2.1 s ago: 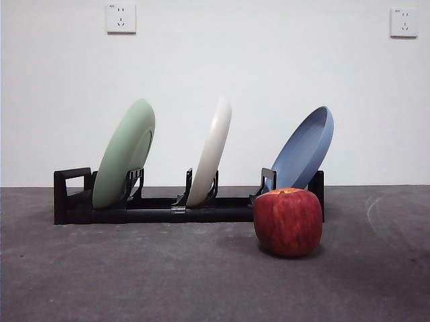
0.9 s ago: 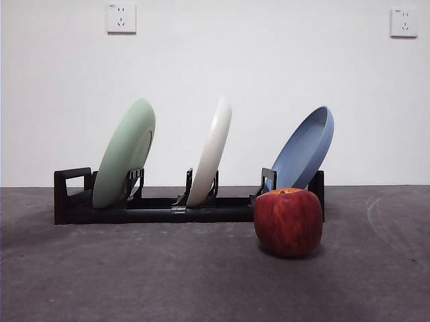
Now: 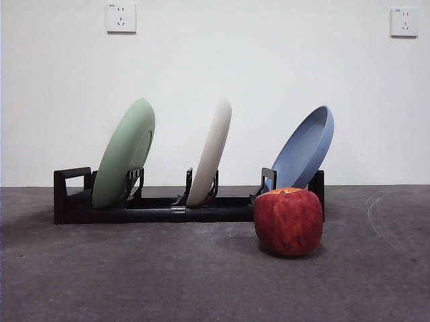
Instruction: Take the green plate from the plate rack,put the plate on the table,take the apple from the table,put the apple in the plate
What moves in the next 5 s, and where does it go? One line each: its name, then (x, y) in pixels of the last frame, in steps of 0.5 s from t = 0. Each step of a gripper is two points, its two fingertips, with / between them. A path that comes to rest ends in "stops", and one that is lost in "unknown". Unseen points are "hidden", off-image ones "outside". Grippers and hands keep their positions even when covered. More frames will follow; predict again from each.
green plate: (124, 154) (124, 154) (124, 154) (124, 154) (124, 152) (121, 114) (116, 30) (81, 3) (42, 95) (98, 219) (98, 244)
left gripper: outside outside (86, 34)/(127, 4) (120, 97)/(160, 77) (129, 111)/(156, 106) (136, 107)/(148, 110) outside outside (62, 47)/(73, 55) (156, 206)/(169, 217) (144, 263)/(174, 281)

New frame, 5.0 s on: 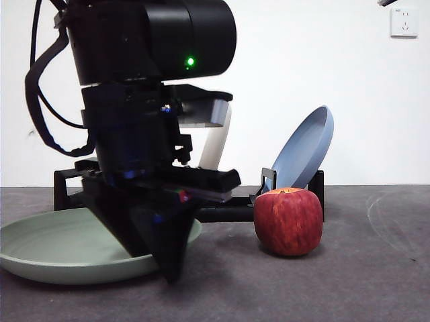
red apple: (288, 222) (288, 222) (288, 222) (288, 222) (288, 222) (288, 222) (289, 222) (249, 150) (149, 69) (96, 140) (99, 214)
left gripper: (145, 263)/(173, 280) (115, 103)/(161, 117) outside outside outside outside outside outside outside outside outside
right gripper: (339, 0)/(380, 4) (345, 0)/(391, 9) outside (329, 5)/(397, 50) (297, 72)/(366, 101) (249, 175)/(317, 179) (267, 215)/(320, 210) (232, 139)/(281, 147) (130, 51)/(184, 75) (72, 129)/(134, 138) (75, 210)/(136, 206)

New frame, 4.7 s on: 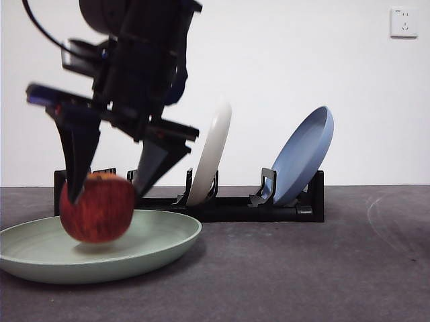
red apple: (97, 208) (100, 219) (95, 219) (91, 219) stops
right gripper: (73, 203)/(136, 199) (77, 215)/(137, 212) (74, 190)/(151, 191) (81, 131)/(167, 137) (107, 0)/(184, 11) outside outside outside outside outside outside

